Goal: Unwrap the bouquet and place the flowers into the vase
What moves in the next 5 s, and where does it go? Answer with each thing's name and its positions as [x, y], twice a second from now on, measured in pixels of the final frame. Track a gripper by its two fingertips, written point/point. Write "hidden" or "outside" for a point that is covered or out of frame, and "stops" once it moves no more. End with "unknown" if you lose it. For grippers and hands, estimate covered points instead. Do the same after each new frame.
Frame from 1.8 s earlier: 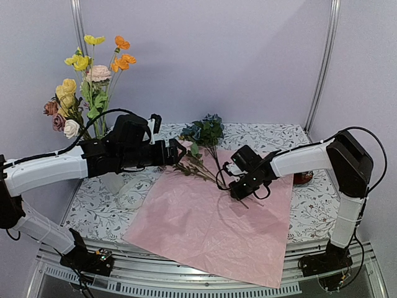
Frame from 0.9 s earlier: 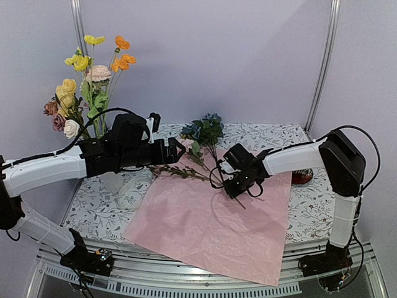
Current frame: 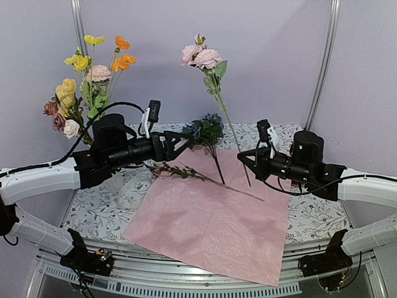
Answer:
light pink peony stem: [216, 93] [207, 81] [187, 96] [172, 104] [163, 107] [158, 110] [154, 109] [138, 105] [127, 100] [118, 91] [104, 81]
robot's left gripper: [180, 138]/[193, 138] [173, 127]/[182, 132] [165, 124]/[173, 131] [169, 125]/[174, 130] [176, 131]/[179, 135] [178, 132]/[178, 134] [174, 132]/[174, 133] [159, 131]/[159, 131] [148, 126]/[148, 126] [136, 117]/[137, 118] [104, 89]/[105, 89]
robot's right gripper: [238, 156]/[239, 156] [230, 158]/[230, 158] [214, 174]/[215, 174] [205, 179]/[205, 178] [199, 180]/[200, 179] [197, 183]/[198, 181] [195, 186]/[202, 173] [202, 175]/[220, 154] [226, 154]/[248, 140] [239, 157]/[262, 146] [239, 158]/[262, 148]

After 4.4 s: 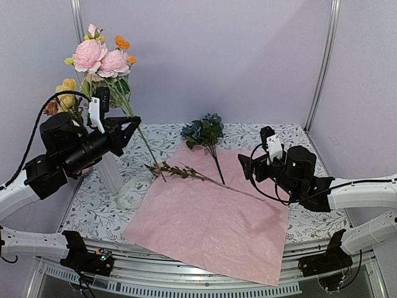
light pink peony stem: [120, 92] [106, 82] [93, 72] [90, 76] [96, 90] [100, 98] [102, 101] stops
robot's left gripper: [138, 119]/[138, 119] [109, 92]/[110, 92] [86, 83]/[88, 83] [94, 92]/[95, 92] [98, 113]/[99, 113] [89, 118]/[105, 118] [88, 122]/[112, 122] [88, 130]/[113, 127] [88, 147]/[110, 141] [76, 132]/[94, 124] [63, 97]/[73, 88]
robot's right gripper: [239, 156]/[263, 146] [239, 157]/[262, 147] [239, 159]/[262, 149] [239, 160]/[262, 150] [239, 160]/[262, 150] [239, 160]/[262, 150] [239, 161]/[262, 150] [238, 161]/[261, 151] [237, 163]/[260, 152] stops

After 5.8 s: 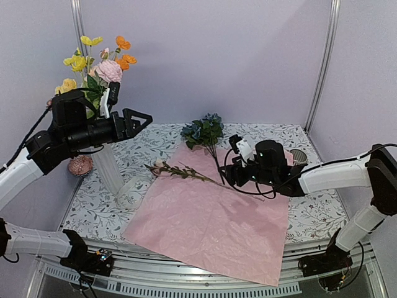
mauve and cream rose stem: [194, 176] [194, 176] [195, 174] [197, 173] [200, 159] [199, 126] [192, 103] [180, 111] [171, 117] [160, 113] [120, 92]
robot's left gripper: [140, 123]/[151, 119] [153, 148]/[165, 146] [154, 150]/[166, 148] [152, 150]/[165, 148] [149, 153]/[163, 150] [155, 149]/[166, 147] [171, 139]/[178, 139] [177, 136]/[181, 138] [184, 139]/[187, 141] [178, 136]/[178, 136] [140, 118]/[140, 118]
robot's right gripper: [219, 169]/[233, 160] [214, 175]/[223, 170] [215, 187]/[223, 183] [218, 186]/[222, 183] [221, 184]/[222, 183] [219, 157]/[220, 157] [210, 148]/[210, 147] [197, 160]/[198, 159] [190, 167]/[191, 166] [194, 168]/[202, 157] [216, 155]/[233, 140]

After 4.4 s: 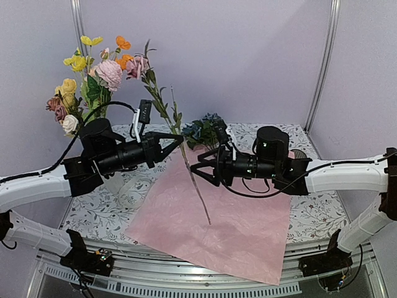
mauve and cream rose stem: [166, 115] [121, 93] [112, 87] [92, 72] [89, 67] [84, 62] [73, 58] [65, 66] [74, 69] [91, 74] [101, 85]
robot's left gripper: [181, 137]/[182, 138] [141, 118]/[141, 118] [128, 120]/[128, 120] [104, 96]/[104, 96] [103, 87]/[103, 87] [98, 80]/[99, 80] [84, 77]/[84, 77] [75, 87]/[75, 87] [79, 82]/[79, 82] [89, 86]/[89, 86] [93, 102]/[93, 102]
robot's right gripper: [191, 169]/[197, 159] [215, 155]/[230, 141] [224, 162]/[246, 147] [228, 166]/[251, 154] stops

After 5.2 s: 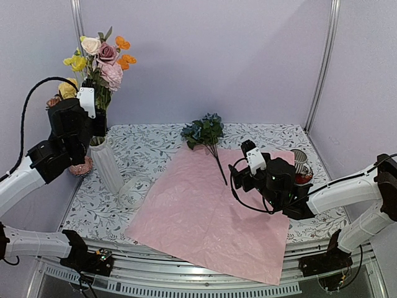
light pink peony stem: [103, 102] [101, 109] [101, 111] [101, 113] stops
mauve and cream rose stem: [100, 88] [94, 101] [95, 106] [95, 110] [95, 114] stops
robot's left gripper: [95, 108]/[95, 108] [95, 123]/[95, 123] [98, 135]/[99, 135] [92, 135]/[103, 133] [86, 142]/[108, 137] [117, 155]/[129, 148] [140, 163]/[141, 154] [142, 165]/[138, 157] [144, 170]/[143, 162] [140, 181]/[149, 170] [137, 175]/[147, 167]
robot's right gripper: [229, 166]/[252, 154] [229, 166]/[252, 154] [229, 166]/[252, 154] [229, 166]/[252, 154] [229, 166]/[252, 154] [229, 167]/[251, 154] [229, 167]/[252, 154] [225, 166]/[247, 156] [214, 170]/[233, 162] [213, 170]/[230, 166] [213, 169]/[228, 166]

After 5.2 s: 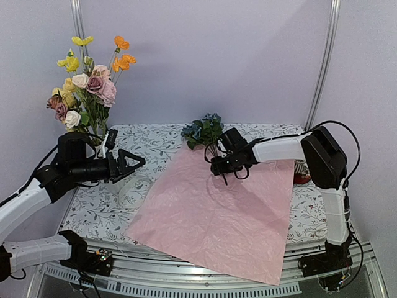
blue flower bunch: [205, 137] [205, 127] [205, 116] [203, 94] [187, 65] [165, 78] [148, 89] [142, 93] [141, 91] [112, 93] [86, 96]
robot's left gripper: [134, 169]/[144, 161] [135, 171]/[146, 163] [136, 172]/[146, 165] [148, 168]/[155, 163] [180, 150]/[185, 155] [184, 129]/[187, 134] [175, 119]/[175, 126] [175, 121]/[175, 127] [177, 126]/[177, 126] [142, 125]/[142, 126] [109, 129]/[109, 129]
robot's right gripper: [212, 169]/[227, 167] [217, 172]/[223, 171] [223, 163]/[224, 163] [232, 149]/[233, 149] [222, 146]/[222, 145] [205, 165]/[205, 164] [200, 173]/[200, 172] [198, 179]/[198, 178] [198, 184]/[197, 177] [210, 171]/[220, 153] [230, 154]/[252, 139]

